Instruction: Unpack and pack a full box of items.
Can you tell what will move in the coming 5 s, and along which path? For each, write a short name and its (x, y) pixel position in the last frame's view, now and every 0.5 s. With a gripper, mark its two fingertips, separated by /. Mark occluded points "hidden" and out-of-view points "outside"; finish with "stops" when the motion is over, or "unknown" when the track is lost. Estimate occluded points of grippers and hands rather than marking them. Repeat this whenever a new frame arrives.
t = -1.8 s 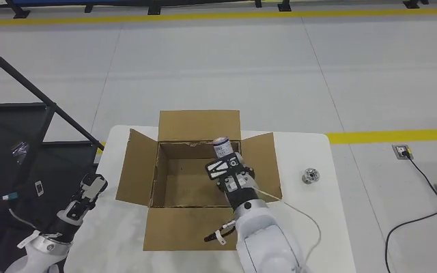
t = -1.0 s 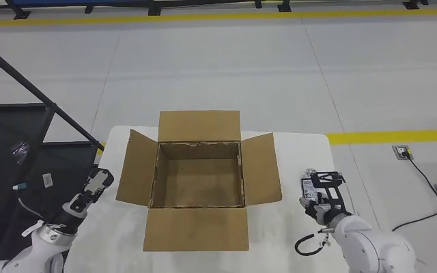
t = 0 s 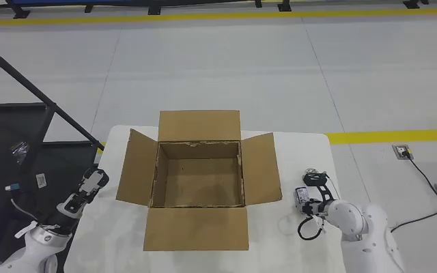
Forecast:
purple and white spray can: (302, 200) (302, 199) (299, 199) (296, 199) (292, 199) (285, 200) (278, 200) (276, 200) stops
robot's left gripper: (101, 171)/(99, 174) (102, 173)/(103, 176) (101, 173)/(101, 176) (94, 175)/(91, 176) (87, 178)/(83, 179) (89, 178)/(85, 179) (91, 175)/(88, 175) (93, 173)/(91, 174) (98, 173)/(98, 174) (103, 172)/(103, 173) (101, 171)/(101, 171)
robot's right gripper: (299, 206)/(308, 206) (295, 204)/(317, 204) (293, 188)/(332, 191) (285, 185)/(320, 181) (261, 166)/(290, 166) (247, 176)/(279, 172) (241, 182)/(272, 175) (244, 183)/(276, 177) (256, 181)/(290, 178) (277, 206)/(318, 201) (271, 205)/(309, 203)

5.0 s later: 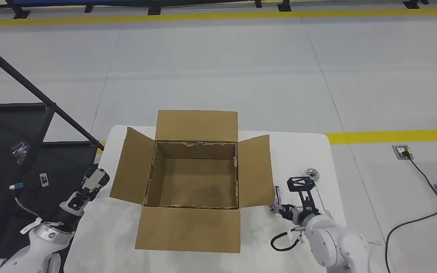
purple and white spray can: (274, 200) (274, 200) (274, 200) (279, 193) (309, 162) (251, 153) (194, 166) (192, 174) (191, 183) (189, 191) (193, 189)
robot's left gripper: (101, 171)/(101, 171) (98, 171)/(97, 170) (97, 169)/(95, 168) (95, 169)/(92, 168) (91, 170)/(88, 170) (78, 175)/(71, 174) (70, 179)/(61, 177) (73, 179)/(65, 177) (74, 179)/(67, 177) (77, 178)/(71, 176) (83, 176)/(79, 175)
robot's right gripper: (271, 205)/(309, 203) (262, 199)/(299, 199) (266, 199)/(286, 199) (271, 197)/(281, 197) (301, 161)/(314, 164) (228, 139)/(241, 135) (190, 170)/(199, 163) (193, 184)/(201, 178) (190, 188)/(206, 177) (168, 181)/(198, 159) (155, 166)/(189, 143)

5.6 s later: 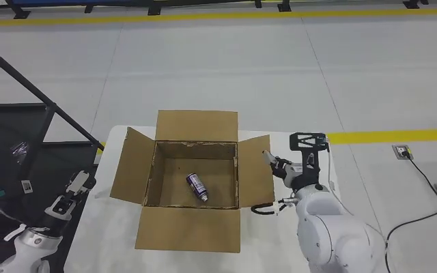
silver metal cylinder: hidden (311, 176) (311, 176) (310, 171) (310, 169) hidden hidden hidden (211, 190) hidden (211, 190)
robot's left gripper: (87, 175)/(84, 173) (93, 174)/(92, 172) (91, 172)/(89, 169) (88, 172)/(86, 169) (90, 173)/(88, 170) (85, 178)/(82, 176) (77, 181)/(71, 179) (80, 179)/(76, 176) (77, 179)/(72, 175) (95, 179)/(99, 179) (111, 182)/(121, 184)
robot's right gripper: (261, 153)/(310, 154) (301, 161)/(338, 176) (296, 168)/(331, 182) (298, 173)/(320, 182) (307, 148)/(322, 154) (229, 134)/(246, 131) (203, 169)/(216, 162) (199, 179)/(222, 166) (186, 178)/(218, 159) (169, 160)/(206, 142) (175, 161)/(214, 145)

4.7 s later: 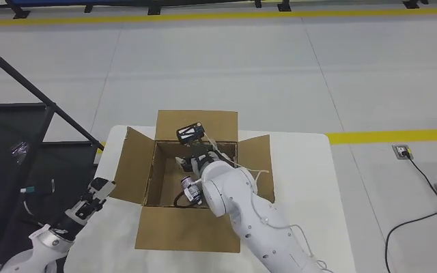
brown cardboard box: (193, 178) (195, 178) (199, 178) (196, 178) (194, 178) (193, 178) (193, 178) (193, 178) (193, 178) (193, 176) (193, 168)
clear tape strip: (119, 192) (122, 191) (130, 188) (132, 186) (133, 185) (133, 185) (133, 185) stops
robot's left gripper: (105, 181)/(113, 183) (118, 181)/(130, 186) (147, 187)/(163, 196) (158, 190)/(178, 199) (157, 191)/(177, 199) (153, 189)/(172, 191) (133, 182)/(147, 183) (126, 231)/(132, 233) (148, 235)/(149, 235) (147, 233)/(141, 238) (148, 220)/(131, 224)
robot's right gripper: (175, 161)/(214, 144) (175, 156)/(215, 143) (239, 151)/(270, 147) (246, 161)/(268, 163) (209, 173)/(228, 164) (191, 169)/(214, 166) (191, 166)/(213, 161) (193, 162)/(216, 155) (217, 130)/(233, 135) (240, 107)/(252, 123) (235, 112)/(246, 131)

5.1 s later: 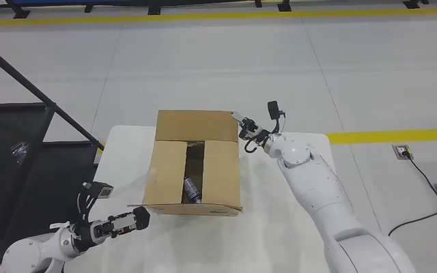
brown cardboard box: (193, 166) (193, 171) (193, 177) stops
clear tape strip: (130, 186) (130, 186) (130, 186) (130, 186) (130, 186) (130, 186) (130, 186) (130, 186) (128, 185) (126, 185) (115, 180)
robot's left gripper: (149, 215)/(133, 219) (150, 198)/(134, 196) (152, 182)/(148, 180) (157, 177)/(165, 175) (160, 172)/(172, 168) (158, 166)/(168, 160) (110, 165)/(106, 152) (116, 177)/(111, 161) (132, 199)/(120, 182) (141, 188)/(128, 166) (125, 175)/(107, 157)
robot's right gripper: (232, 113)/(243, 131) (236, 109)/(236, 128) (234, 117)/(232, 131) (220, 125)/(225, 142) (211, 139)/(219, 154) (209, 153)/(220, 168) (212, 156)/(221, 171) stops

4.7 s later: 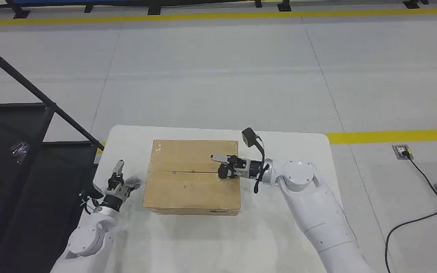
clear tape strip: (126, 184) (108, 177) (95, 169) (100, 162) (122, 164) (140, 162) (161, 161) (173, 163) (181, 164) (187, 165) (188, 166)
robot's left gripper: (136, 181)/(120, 160) (119, 171)/(100, 155) (112, 165)/(93, 152) (125, 158)/(110, 147) (146, 156)/(141, 146) (162, 155)/(163, 145) (173, 154)/(179, 144) (185, 155)/(193, 146) (195, 159)/(206, 152) (197, 158)/(206, 152) (126, 153)/(113, 144)
robot's right gripper: (212, 156)/(221, 171) (212, 156)/(221, 171) (212, 156)/(220, 171) (216, 157)/(223, 173) (219, 160)/(225, 175) (226, 161)/(230, 176) (236, 164)/(237, 177) (243, 165)/(242, 179) (245, 165)/(243, 179) (248, 163)/(246, 175) (239, 151)/(245, 157)

